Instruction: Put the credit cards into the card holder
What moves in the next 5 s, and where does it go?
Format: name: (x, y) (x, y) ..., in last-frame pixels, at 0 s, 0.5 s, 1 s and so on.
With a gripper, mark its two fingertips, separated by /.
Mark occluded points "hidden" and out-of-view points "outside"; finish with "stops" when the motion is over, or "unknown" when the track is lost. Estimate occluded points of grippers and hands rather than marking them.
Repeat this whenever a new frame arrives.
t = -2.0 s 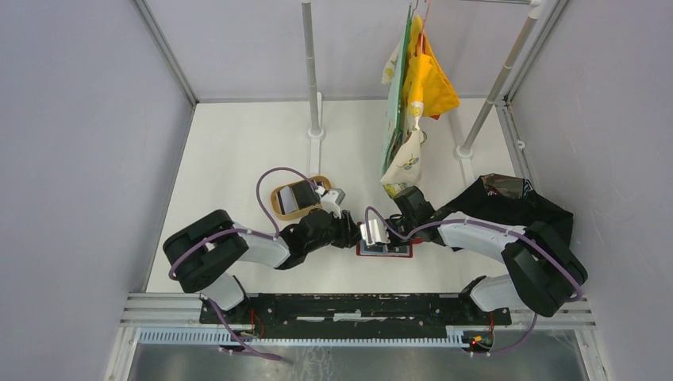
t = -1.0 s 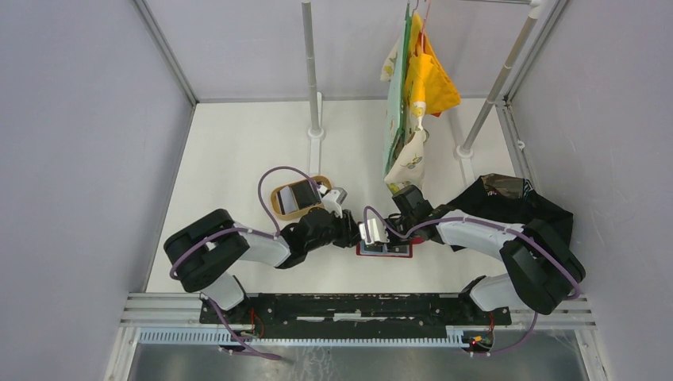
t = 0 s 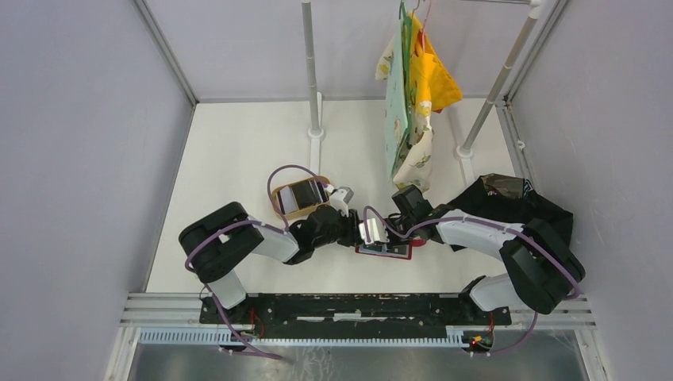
robot's left gripper: (365, 232)/(372, 234) (368, 233)/(374, 234) (376, 236)/(381, 237) (384, 238)/(392, 240) (395, 243)/(404, 246) (379, 227)/(389, 231) (348, 210)/(361, 215) (310, 205)/(335, 209) (297, 206)/(324, 207) (293, 206)/(321, 207) (289, 204)/(317, 203)
robot's right gripper: (383, 239)/(382, 238) (382, 239)/(382, 238) (384, 240)/(384, 238) (397, 226)/(397, 220) (400, 223)/(400, 217) (401, 222)/(401, 215) (399, 223)/(399, 216) stops

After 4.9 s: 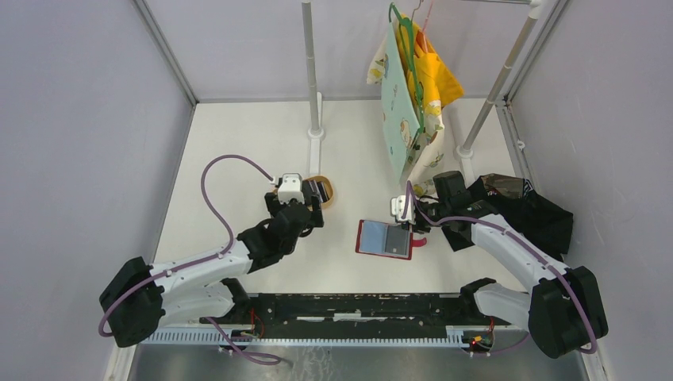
robot's left gripper: (289, 204)/(317, 204) (283, 202)/(309, 199) (275, 196)/(302, 191) (264, 196)/(291, 189) (252, 197)/(277, 186) stops
robot's right gripper: (396, 226)/(395, 217) (388, 230)/(387, 218) (338, 198)/(335, 177) (303, 186)/(308, 168) (303, 187)/(316, 179) (306, 189)/(321, 184) (303, 189)/(319, 187) (299, 191)/(312, 191) (298, 195)/(308, 196) stops

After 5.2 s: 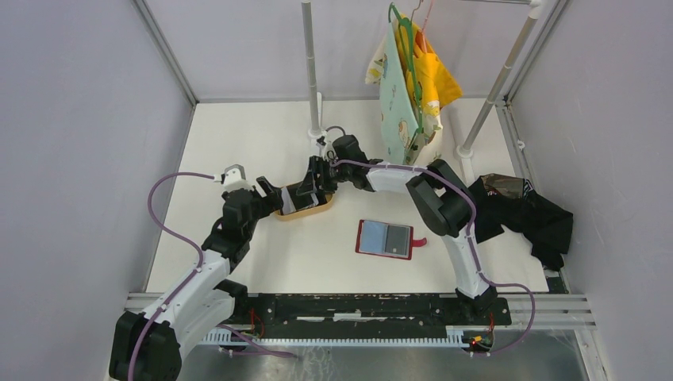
silver credit card: (320, 192) (321, 192) (322, 193) (324, 191) (335, 189) (360, 211) (372, 225) (372, 227) (371, 229) (367, 226) (363, 223)
robot's left gripper: (256, 198)/(278, 189) (256, 198)/(278, 189) (256, 197)/(277, 188) (256, 197)/(277, 188) (266, 193)/(288, 187) (312, 207)/(325, 215) (349, 218)/(358, 235) (363, 217)/(366, 223) (368, 224)/(368, 224) (363, 216)/(363, 216) (353, 218)/(359, 232)
robot's right gripper: (298, 192)/(308, 193) (308, 191)/(312, 191) (315, 189)/(318, 189) (323, 185)/(323, 185) (331, 181)/(331, 181) (357, 215)/(357, 215) (370, 223)/(370, 223) (371, 225)/(371, 225) (371, 230)/(368, 221) (367, 234)/(367, 234) (364, 233)/(364, 233)

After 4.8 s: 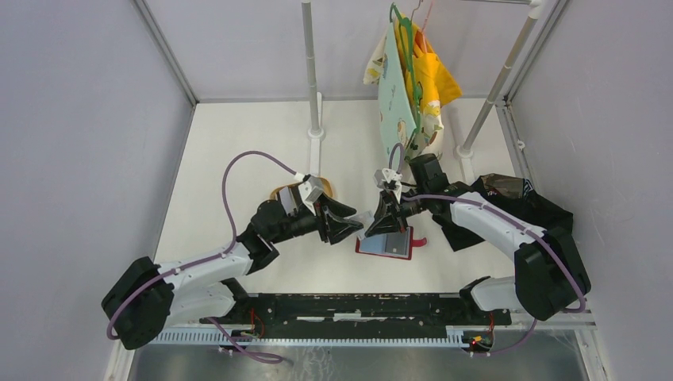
silver credit card: (364, 223) (363, 223) (364, 224) (367, 227) (370, 231) (372, 233) stops
robot's left gripper: (357, 212)/(363, 225) (359, 220)/(361, 226) (361, 218)/(362, 220) (356, 215)/(356, 215) (365, 225)/(365, 225) stops
robot's right gripper: (365, 233)/(365, 233) (364, 234)/(364, 234) (364, 232)/(364, 232) (376, 222)/(375, 212) (404, 258)/(404, 257) (401, 261)/(401, 261) (405, 251)/(405, 251) stops

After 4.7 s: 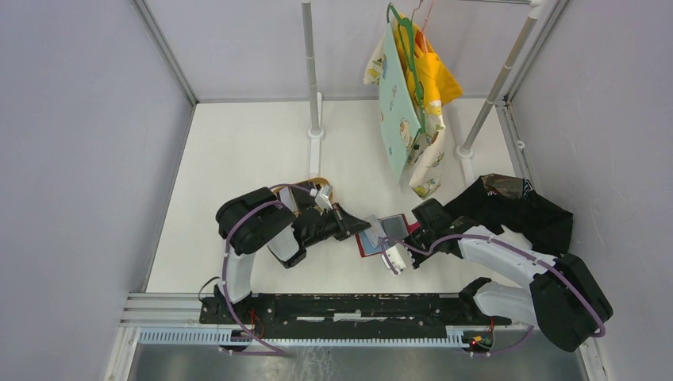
silver credit card: (375, 231) (376, 231) (378, 232) (380, 232) (383, 231) (385, 231) (386, 231) stops
robot's left gripper: (370, 224)/(370, 224) (369, 226)/(369, 226) (372, 226)/(372, 226) (374, 229)/(374, 229) (377, 229)/(377, 229) (378, 229)/(378, 229) (378, 230)/(378, 230) (379, 230)/(379, 230) (381, 229)/(381, 229) stops

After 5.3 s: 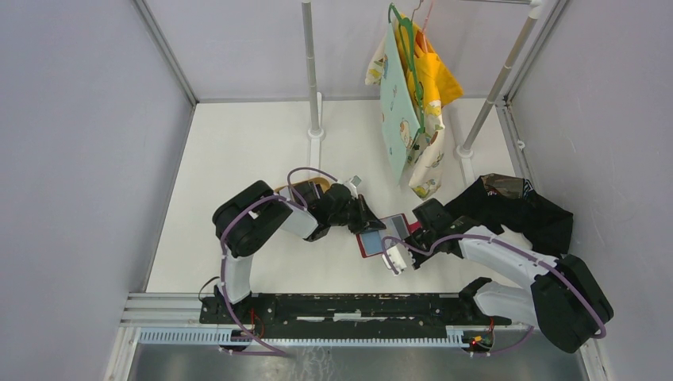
robot's left gripper: (385, 228)/(385, 228) (385, 228)/(386, 228) (385, 228)/(386, 228) (385, 228)/(386, 228) (385, 228)/(387, 227) (385, 228)/(389, 227) (383, 225)/(399, 219) (383, 225)/(399, 219) (376, 223)/(394, 218) (342, 207)/(360, 211) (328, 240)/(343, 239)
robot's right gripper: (405, 251)/(404, 250) (387, 253)/(387, 252) (374, 240)/(374, 240) (378, 238)/(378, 238) (384, 235)/(384, 235) (394, 229)/(394, 229) (386, 237)/(386, 237) (390, 232)/(390, 232) (390, 228)/(389, 223) (402, 227)/(402, 209) (409, 222)/(415, 209)

